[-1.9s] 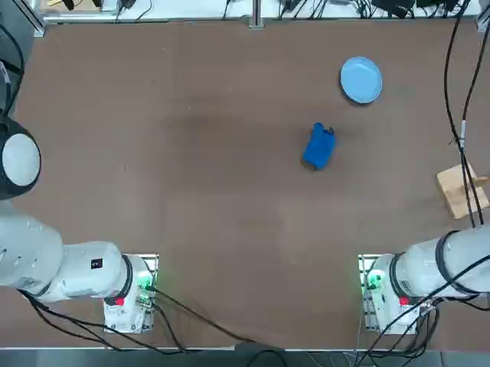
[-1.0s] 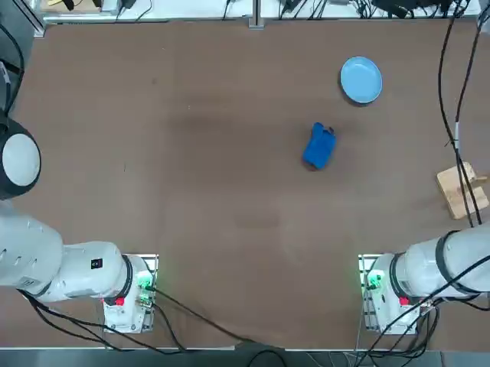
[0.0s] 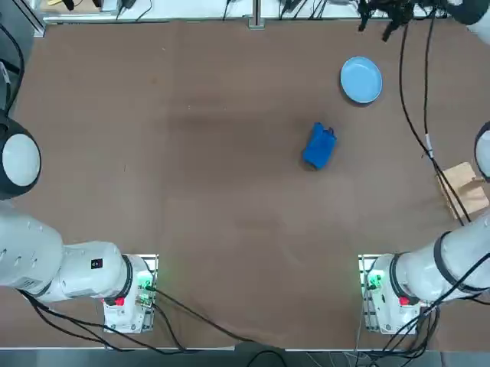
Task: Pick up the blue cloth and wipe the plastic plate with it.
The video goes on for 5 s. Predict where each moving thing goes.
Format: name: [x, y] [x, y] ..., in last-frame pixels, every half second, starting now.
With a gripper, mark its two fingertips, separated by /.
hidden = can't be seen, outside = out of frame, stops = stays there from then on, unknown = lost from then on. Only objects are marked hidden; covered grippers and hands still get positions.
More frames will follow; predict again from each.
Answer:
right gripper: [361, 31]/[384, 41] [337, 60]/[357, 73] [319, 89]/[337, 102] [314, 111]/[331, 124] [311, 123]/[328, 136] [308, 126]/[326, 140] [308, 127]/[325, 140] [308, 132]/[325, 144] [312, 133]/[323, 141] [316, 132]/[320, 135] [318, 129]/[322, 131]

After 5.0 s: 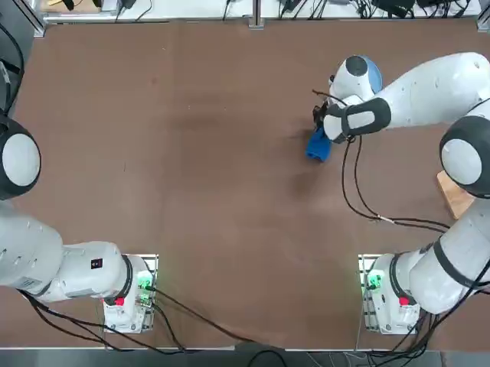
blue cloth: [319, 142] [325, 131] [339, 107] [357, 79] [373, 71] [378, 70] [379, 70] [377, 72] [374, 74] [371, 76] [370, 80]
right gripper: [318, 129]/[322, 131] [325, 115]/[329, 117] [340, 87]/[344, 89] [357, 57]/[360, 58] [370, 50]/[374, 52] [375, 52]/[379, 53] [376, 53]/[380, 55] [374, 56]/[378, 58] [370, 59]/[374, 61] [367, 63]/[371, 64] [364, 68]/[368, 70]

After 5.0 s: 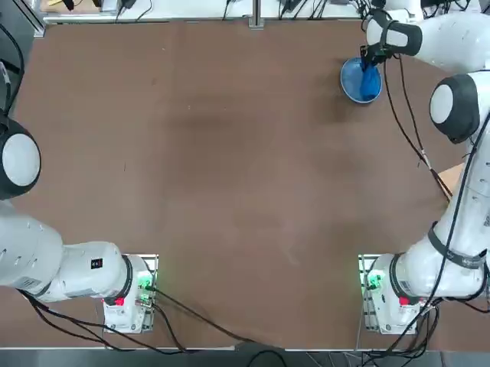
blue cloth: [370, 80] [370, 82] [366, 82] [361, 81] [355, 79] [356, 77] [361, 75] [366, 75] [368, 80] [363, 83] [359, 82]
right gripper: [364, 68]/[368, 70] [364, 72]/[367, 73] [360, 73]/[363, 75] [355, 71]/[359, 73] [350, 66]/[354, 67] [352, 63]/[356, 64] [357, 60]/[361, 62] [361, 61]/[365, 63] [361, 70]/[365, 72] [356, 75]/[360, 77] [353, 73]/[357, 74]

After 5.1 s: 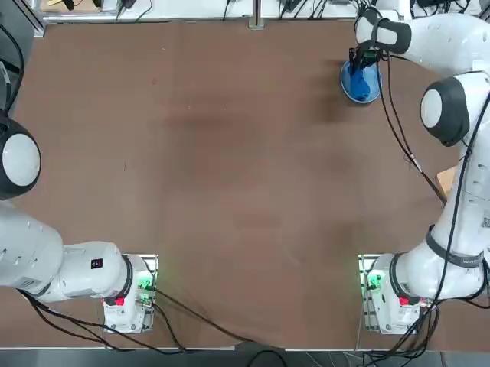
blue cloth: [358, 81] [360, 76] [371, 79] [366, 82] [358, 83] [353, 76] [358, 75] [367, 79] [364, 83] [358, 81] [356, 77]
right gripper: [353, 71]/[357, 73] [355, 64]/[359, 66] [367, 67]/[371, 69] [361, 73]/[365, 75] [353, 74]/[357, 76] [349, 63]/[353, 64] [354, 64]/[358, 66] [363, 69]/[367, 71] [360, 75]/[364, 76] [354, 73]/[358, 75] [351, 65]/[354, 66]

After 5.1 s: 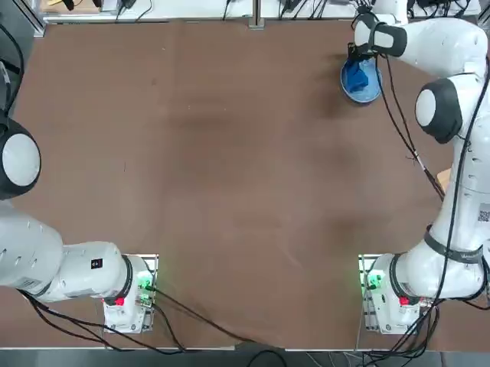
blue cloth: [355, 76] [368, 76] [368, 82] [356, 82] [352, 78] [352, 74] [354, 75] [357, 77] [360, 79] [352, 75] [342, 69]
right gripper: [350, 63]/[354, 64] [362, 65]/[366, 67] [365, 73]/[369, 74] [352, 72]/[356, 74] [346, 67]/[350, 69] [347, 64]/[351, 65] [350, 64]/[354, 65] [354, 64]/[358, 66] [358, 65]/[362, 66] [352, 57]/[357, 59] [344, 47]/[348, 48]

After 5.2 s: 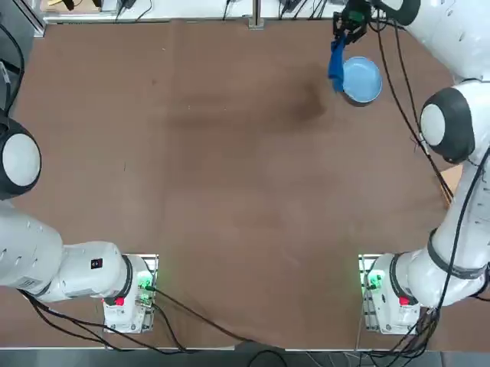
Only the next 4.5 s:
blue cloth: [336, 66] [316, 92] [316, 112] [316, 123] [320, 135] stops
right gripper: [339, 41]/[344, 43] [318, 70]/[323, 71] [317, 92]/[322, 93] [317, 101]/[322, 103] [322, 113]/[326, 115] [317, 111]/[330, 116] [319, 104]/[338, 110] [339, 80]/[359, 85] [359, 57]/[381, 60] [376, 35]/[400, 37]

